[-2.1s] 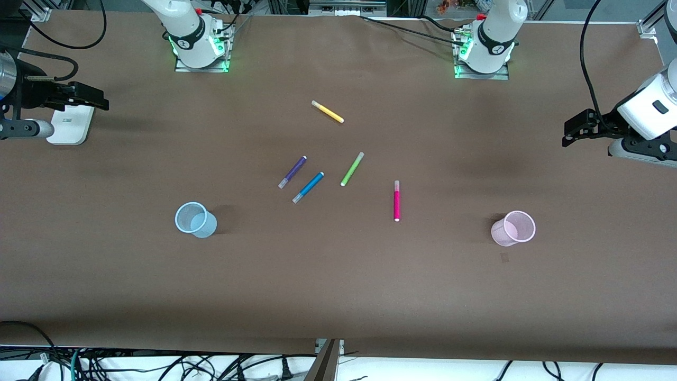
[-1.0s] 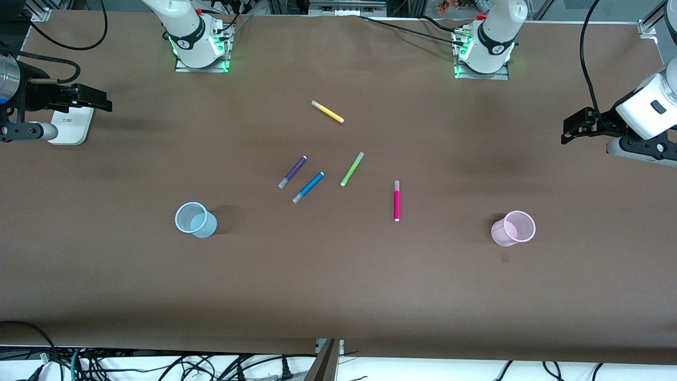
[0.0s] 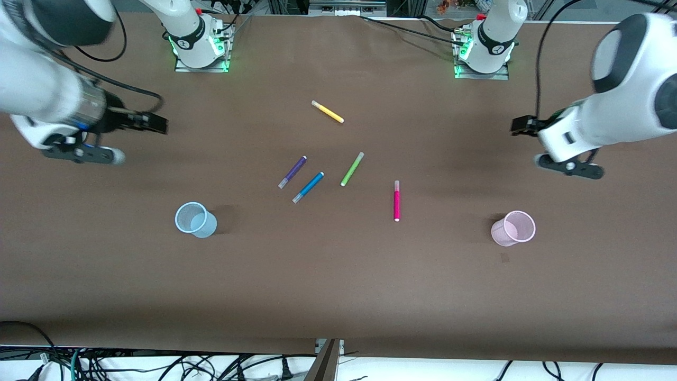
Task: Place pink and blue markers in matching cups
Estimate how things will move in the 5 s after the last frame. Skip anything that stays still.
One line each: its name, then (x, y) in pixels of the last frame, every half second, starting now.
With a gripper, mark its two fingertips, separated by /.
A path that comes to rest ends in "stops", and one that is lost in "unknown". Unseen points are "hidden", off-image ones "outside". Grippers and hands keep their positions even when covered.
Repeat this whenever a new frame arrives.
blue marker: (308, 187) (308, 187) (308, 187) (308, 187) (308, 187) (308, 187) (308, 187) (310, 189) (307, 191) (279, 190) (220, 185)
pink marker: (397, 201) (397, 201) (397, 201) (397, 201) (397, 201) (397, 201) (397, 201) (408, 192) (434, 179) hidden hidden
robot's left gripper: (514, 132)/(550, 140) (450, 152)/(481, 162) (408, 163)/(435, 173) (388, 171)/(414, 180) (387, 178)/(409, 186) (390, 184)/(404, 189) (392, 184)/(401, 188) (406, 180)/(410, 182) (445, 156)/(450, 159) (492, 151)/(497, 154) (553, 177)/(557, 182)
robot's right gripper: (125, 126)/(164, 130) (197, 158)/(231, 168) (254, 169)/(282, 183) (280, 173)/(306, 188) (288, 178)/(312, 192) (294, 183)/(318, 196) (298, 185)/(321, 197) (307, 189)/(315, 193) (307, 192)/(313, 195) (275, 189)/(282, 193) (218, 184)/(225, 188)

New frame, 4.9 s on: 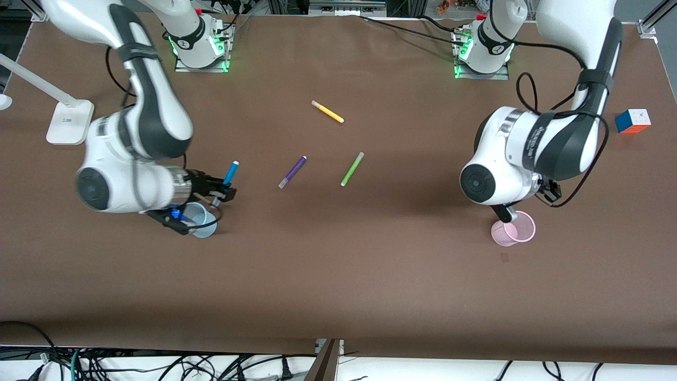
blue marker: (224, 184) (196, 188) (189, 198) (191, 205) (190, 208) (193, 211) (195, 215) stops
pink marker: hidden (525, 221) (517, 231) (513, 228) stops
robot's left gripper: (550, 173)/(554, 178) (554, 195)/(557, 201) (555, 205)/(560, 215) (542, 195)/(560, 223) (506, 174)/(541, 182) (511, 192)/(549, 193) (554, 167)/(598, 169) (564, 151)/(609, 152) (565, 139)/(609, 139) stops
robot's right gripper: (223, 183)/(230, 187) (196, 188)/(200, 193) (194, 196)/(196, 201) (196, 202)/(197, 208) (194, 203)/(196, 209) (188, 196)/(191, 215) (155, 187)/(161, 205) (91, 142)/(113, 157) (70, 105)/(107, 117) (76, 106)/(116, 118) (83, 108)/(122, 117)

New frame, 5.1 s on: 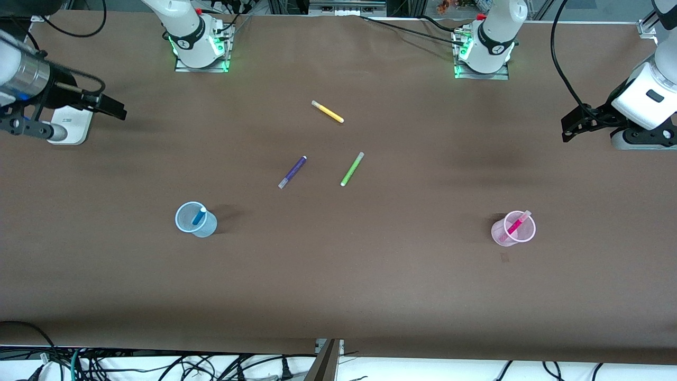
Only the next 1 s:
robot's right gripper: (84, 106)/(122, 115) (72, 98)/(112, 104) (69, 95)/(111, 99)

